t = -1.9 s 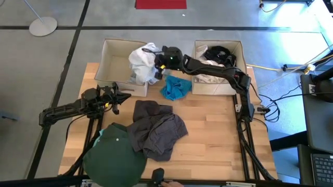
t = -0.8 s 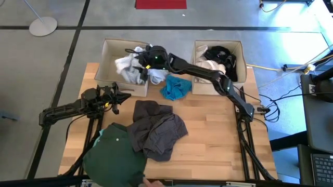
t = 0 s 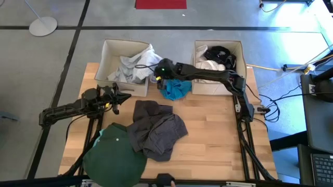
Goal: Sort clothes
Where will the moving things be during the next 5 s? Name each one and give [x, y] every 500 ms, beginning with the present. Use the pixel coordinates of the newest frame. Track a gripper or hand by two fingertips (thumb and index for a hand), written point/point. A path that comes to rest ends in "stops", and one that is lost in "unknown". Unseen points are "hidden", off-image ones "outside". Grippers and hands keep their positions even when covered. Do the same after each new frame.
pale blue shirt: [144, 64] [145, 63] [146, 60] [145, 63] [143, 65] [142, 66] [142, 65] [141, 65] [141, 64] [136, 66] [136, 68]
human hand: [169, 186]/[172, 181] [166, 181]/[170, 173] [153, 184]/[158, 181] [149, 185]/[155, 182] [146, 185]/[153, 183] outside outside [168, 184]/[170, 175] [163, 182]/[166, 175] [149, 183]/[152, 178] [152, 185]/[156, 182]
robot's right gripper: [156, 79]/[159, 70] [154, 66]/[157, 59] [144, 52]/[144, 51] [129, 61]/[129, 60] [143, 67]/[145, 57] [159, 74]/[162, 64] [158, 79]/[160, 70] [153, 75]/[157, 67] [151, 65]/[152, 61] [138, 54]/[138, 54] [136, 63]/[137, 58]

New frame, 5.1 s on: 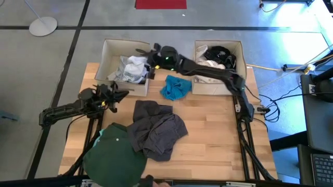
pale blue shirt: [136, 69] [140, 70] stops
teal garment: [176, 87] [176, 87] [176, 87] [176, 87] [175, 88] [174, 87] [170, 81] [164, 72] [157, 63] [150, 54] [145, 56]
human hand: [153, 185]/[158, 183] outside outside outside [183, 186]/[186, 183] outside outside outside outside [171, 186]/[175, 183] [164, 185]/[168, 182]
robot's left gripper: [129, 92]/[129, 92] [129, 89]/[129, 94] [132, 89]/[133, 94] [136, 90]/[137, 95] [136, 90]/[137, 94] [136, 89]/[137, 94] [135, 83]/[137, 88] [134, 74]/[137, 79] [132, 75]/[135, 80] [126, 75]/[129, 80] [124, 77]/[127, 81]
robot's right gripper: [139, 63]/[141, 56] [169, 76]/[170, 64] [175, 90]/[175, 80] [171, 88]/[172, 79] [171, 92]/[171, 83] [172, 88]/[172, 86] [169, 80]/[169, 79] [167, 74]/[167, 73] [161, 63]/[161, 62] [152, 49]/[152, 49] [147, 46]/[147, 45]

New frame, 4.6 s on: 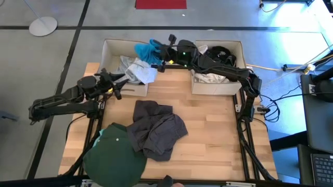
pale blue shirt: [142, 71] [142, 72] [142, 72] [142, 72] [141, 73] [140, 73] [140, 73] [138, 73] stops
teal garment: [149, 52] [144, 56] [138, 60] [131, 64] [124, 67] stops
human hand: [171, 186]/[175, 183] [163, 185]/[166, 182] [154, 185]/[157, 180] [149, 184]/[152, 179] outside outside outside outside [148, 186]/[153, 182] [148, 186]/[155, 184] outside
robot's left gripper: [125, 75]/[128, 79] [124, 77]/[127, 81] [123, 78]/[126, 82] [124, 78]/[127, 83] [124, 79]/[127, 83] [124, 80]/[126, 84] stops
robot's right gripper: [152, 49]/[152, 48] [144, 45]/[145, 44] [138, 56]/[138, 54] [138, 63]/[141, 55] [158, 75]/[160, 65] [153, 81]/[154, 73] [150, 77]/[151, 73] [143, 67]/[143, 66] [135, 64]/[136, 63] [135, 67]/[138, 60] [140, 68]/[143, 58]

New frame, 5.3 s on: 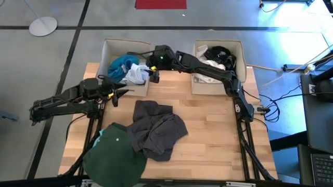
robot's left gripper: [127, 86]/[129, 90] [134, 74]/[137, 79] [127, 65]/[132, 68] [137, 89]/[138, 94] [141, 108]/[142, 113] [146, 119]/[146, 124] [150, 122]/[150, 127] [152, 123]/[152, 128] [155, 123]/[155, 128] [157, 123]/[157, 128] [159, 122]/[159, 127]
robot's right gripper: [144, 70]/[147, 60] [156, 71]/[158, 60] [170, 81]/[172, 71] [171, 100]/[170, 89] [176, 117]/[174, 106] [174, 126]/[173, 116] [169, 125]/[169, 114] [169, 126]/[169, 112] [167, 127]/[166, 114] [168, 127]/[167, 115] [165, 129]/[165, 118]

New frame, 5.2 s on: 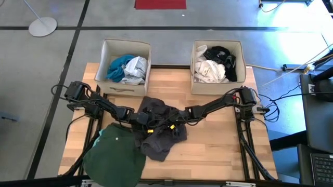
dark gray garment: [158, 128] [157, 128] [158, 121] [156, 108] [153, 87] [149, 59] [144, 45] [137, 57] [132, 65] [131, 64] [129, 64]
robot's left gripper: [159, 122]/[159, 127] [154, 120]/[154, 125] [144, 113]/[144, 118] [138, 109]/[139, 115] [135, 104]/[135, 109] [134, 104]/[135, 109] [134, 104]/[135, 109] [134, 104]/[135, 109] [134, 102]/[135, 108] [135, 102]/[136, 107] [134, 83]/[137, 88]
robot's right gripper: [166, 128]/[166, 121] [167, 126]/[166, 123] [168, 117]/[168, 115] [163, 100]/[162, 98] [158, 70]/[159, 68] [161, 36]/[162, 34] [157, 22]/[159, 19] [142, 35]/[143, 33] [140, 54]/[141, 52] [140, 55]/[144, 46] [155, 54]/[159, 41]

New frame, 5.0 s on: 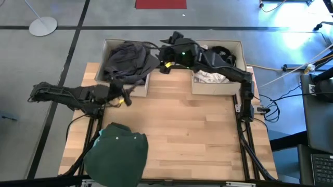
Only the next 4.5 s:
robot's left gripper: [134, 80]/[137, 85] [135, 67]/[138, 71] [126, 71]/[130, 74] [125, 64]/[128, 67] [130, 86]/[132, 91] [128, 104]/[129, 109] [122, 109]/[123, 114] [122, 110]/[123, 115] [122, 109]/[123, 115] [125, 107]/[125, 113]
robot's right gripper: [156, 54]/[160, 41] [167, 59]/[172, 47] [168, 65]/[172, 53] [167, 70]/[170, 57] [165, 95]/[165, 82] [153, 129]/[152, 117] [144, 142]/[143, 131] [134, 142]/[134, 131] [132, 141]/[132, 135] [136, 136]/[136, 134]

